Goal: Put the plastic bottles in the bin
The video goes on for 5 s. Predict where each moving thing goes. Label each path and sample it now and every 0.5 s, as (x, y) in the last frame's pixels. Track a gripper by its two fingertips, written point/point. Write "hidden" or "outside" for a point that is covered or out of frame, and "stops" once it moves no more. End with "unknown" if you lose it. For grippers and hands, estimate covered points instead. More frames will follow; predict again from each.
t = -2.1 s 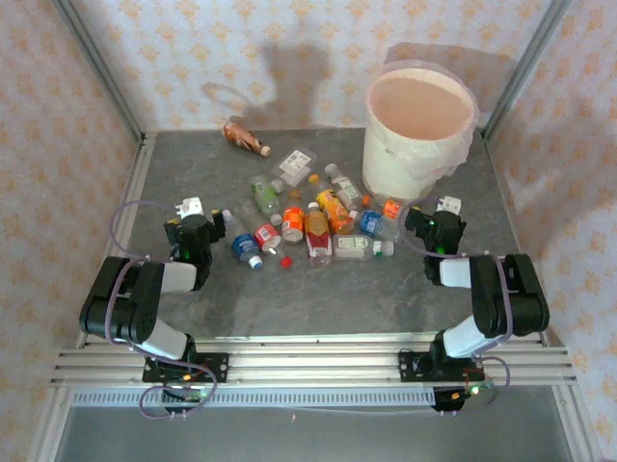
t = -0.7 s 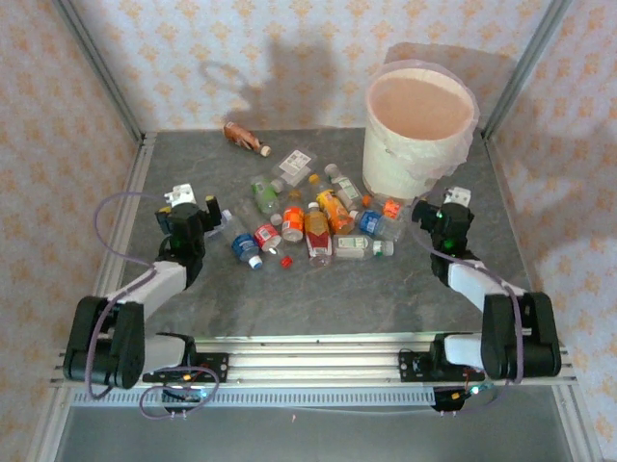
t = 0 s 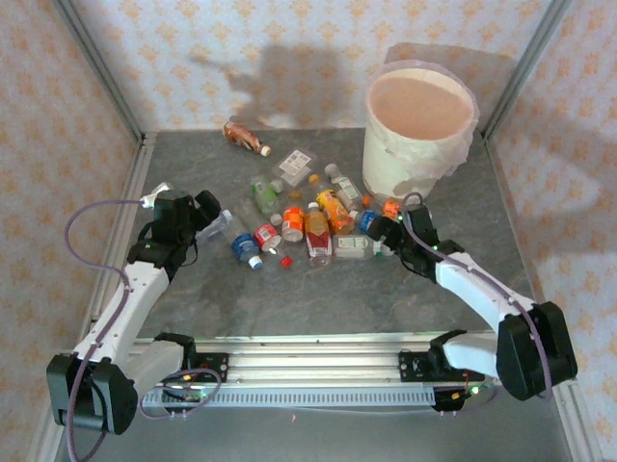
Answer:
clear bottle with white label and green neck band: (362, 248) (362, 248) (362, 249) (363, 258) (365, 266) (362, 259) (368, 211) (396, 110) (411, 84) hidden hidden
robot's left gripper: (179, 222)/(207, 200) (177, 238)/(203, 213) (175, 244)/(201, 218) (174, 246)/(200, 220) (174, 247)/(200, 221) (181, 241)/(206, 215) (184, 241)/(208, 216) (191, 241)/(213, 214) (190, 245)/(213, 219) stops
robot's right gripper: (377, 227)/(404, 244) (354, 254)/(381, 239) (345, 264)/(359, 236) (350, 276)/(361, 250) (351, 275)/(358, 254) (348, 263)/(357, 248) (349, 214)/(363, 202) (379, 86)/(397, 88) (400, 76)/(416, 81) (380, 99)/(394, 106) (375, 98)/(394, 112)

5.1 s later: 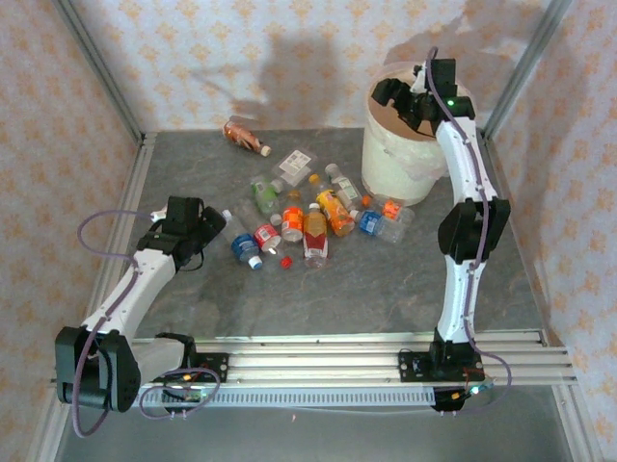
clear unlabelled bottle with white cap: (206, 228) (206, 228) (206, 228) (206, 228) (206, 228) (208, 231) (209, 229) (206, 200) (233, 175) (297, 180) (320, 186)
blue-label bottle: (242, 243) (242, 243) (242, 243) (242, 243) (242, 243) (243, 247) (243, 254) stops
robot's left gripper: (189, 246)/(214, 221) (182, 248)/(206, 221) (179, 248)/(199, 219) (175, 254)/(185, 220) (189, 255)/(190, 222) (193, 255)/(190, 228) (190, 250)/(190, 232) (181, 209)/(182, 192) (217, 161)/(226, 148) (292, 164)/(306, 161) (326, 174)/(339, 176)
robot's right gripper: (375, 95)/(396, 111) (393, 78)/(421, 94) (372, 153)/(402, 149) (346, 189)/(376, 173) (347, 197)/(377, 183) (351, 198)/(381, 186) (354, 197)/(384, 186) (353, 195)/(383, 186) (354, 193)/(384, 189) (336, 203)/(361, 198) (318, 213)/(339, 204)

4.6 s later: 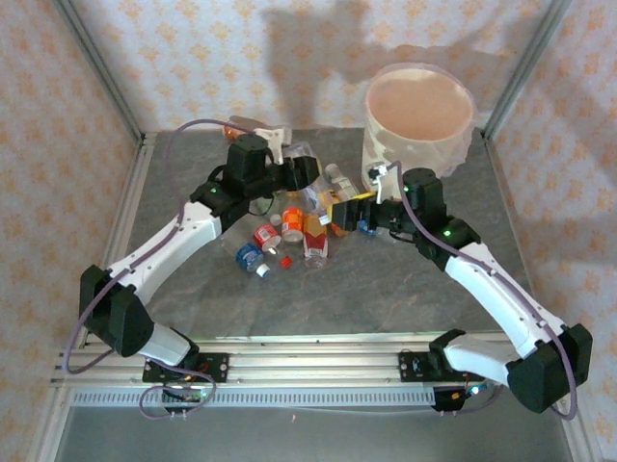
clear unlabelled bottle with white cap: (310, 181) (323, 187) (332, 193) (337, 192) (368, 146) (399, 100) hidden hidden hidden hidden hidden
robot's left gripper: (303, 165)/(317, 164) (327, 175)/(341, 177) (329, 177)/(342, 178) (313, 172)/(343, 173) (241, 156)/(277, 144) (198, 183)/(234, 165) (190, 188)/(226, 169) (183, 193)/(220, 174) (181, 199)/(218, 180) (182, 201)/(218, 183) (183, 204)/(219, 185)
robot's right gripper: (330, 208)/(353, 200) (318, 213)/(337, 205) (322, 213)/(334, 208) (327, 210)/(339, 206) (339, 194)/(353, 191) (372, 128)/(388, 126) (399, 105)/(414, 105) (393, 126)/(407, 126) (393, 133)/(416, 134) (395, 128)/(426, 130) (400, 107)/(437, 109)

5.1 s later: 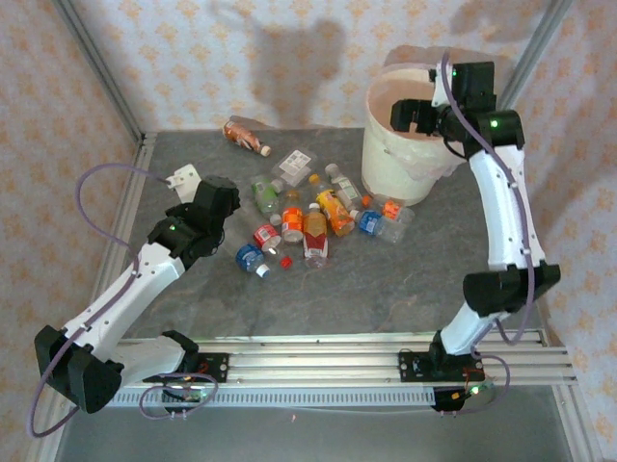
blue-label bottle: (378, 226) (378, 226) (378, 226) (378, 226) (376, 227) (368, 232) (367, 231) (368, 227) (371, 216) (364, 183) (352, 116)
robot's left gripper: (183, 205)/(219, 186) (183, 216)/(217, 195) (184, 217)/(216, 194) (189, 219)/(221, 198) (191, 220)/(224, 199) (194, 221)/(226, 201) (195, 221)/(227, 201) (194, 222)/(227, 202) (196, 219)/(228, 199) (211, 214)/(244, 197) (206, 213)/(239, 196)
robot's right gripper: (397, 115)/(435, 116) (396, 176)/(431, 176) (387, 229)/(418, 234) (374, 219)/(403, 218) (362, 229)/(390, 222) (366, 244)/(391, 237) (353, 249)/(378, 240) (359, 243)/(380, 235) (363, 231)/(385, 223) (351, 206)/(372, 198) (335, 142)/(356, 134)

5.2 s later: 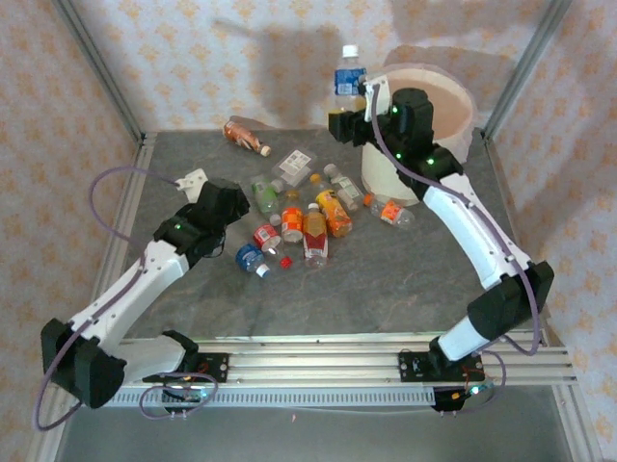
blue-label bottle: (348, 93) (383, 95) (418, 96) (453, 97) hidden hidden hidden hidden hidden hidden hidden
blue-label bottle: (245, 253) (245, 253) (245, 253) (245, 253) (245, 253) (245, 253) (245, 253) (245, 253) (245, 253) (244, 253) (257, 241)
robot's left gripper: (198, 211)/(232, 194) (188, 217)/(224, 200) (190, 217)/(226, 201) (194, 220)/(230, 205) (190, 221)/(225, 205) (188, 224)/(221, 205) (192, 244)/(223, 223) (207, 257)/(233, 233) (216, 250)/(239, 228) (224, 251)/(242, 234) (216, 239)/(231, 226)
robot's right gripper: (332, 113)/(354, 104) (387, 99)/(410, 94) (421, 121)/(444, 115) (440, 121)/(464, 114) (438, 120)/(468, 111) (431, 117)/(464, 107) (419, 113)/(462, 109) (412, 139)/(452, 144) (418, 154)/(459, 158) (411, 159)/(451, 162) (406, 162)/(445, 164)

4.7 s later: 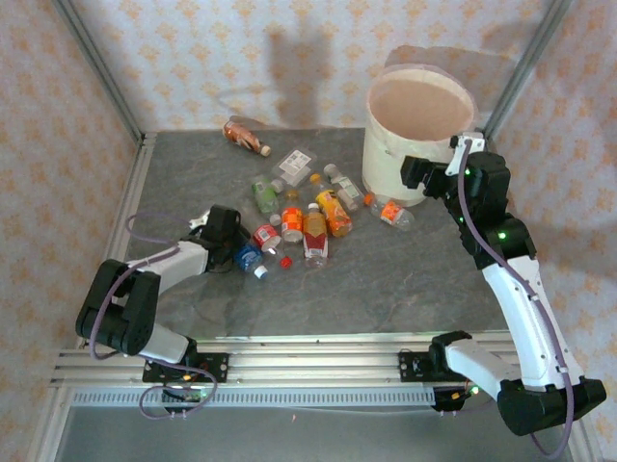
blue-label bottle: (244, 252) (266, 234) (287, 216) (314, 206) (322, 203) (329, 200) (336, 194) (355, 168) (391, 118) (425, 93) (435, 102)
robot's left gripper: (226, 247)/(240, 234) (214, 228)/(230, 215) (280, 197)/(295, 190) (314, 185)/(327, 181) (318, 185)/(331, 181) (317, 183)/(331, 178) (289, 181)/(317, 173) (230, 186)/(265, 172) (210, 202)/(245, 186) (203, 209)/(237, 191) (197, 215)/(230, 196)
robot's right gripper: (412, 158)/(451, 162) (395, 169)/(430, 169) (361, 187)/(389, 184) (320, 212)/(340, 206) (311, 224)/(329, 216) (312, 218)/(326, 213) (322, 211)/(339, 209) (340, 186)/(360, 184) (375, 124)/(397, 124) (411, 102)/(433, 104) (417, 115)/(438, 115)

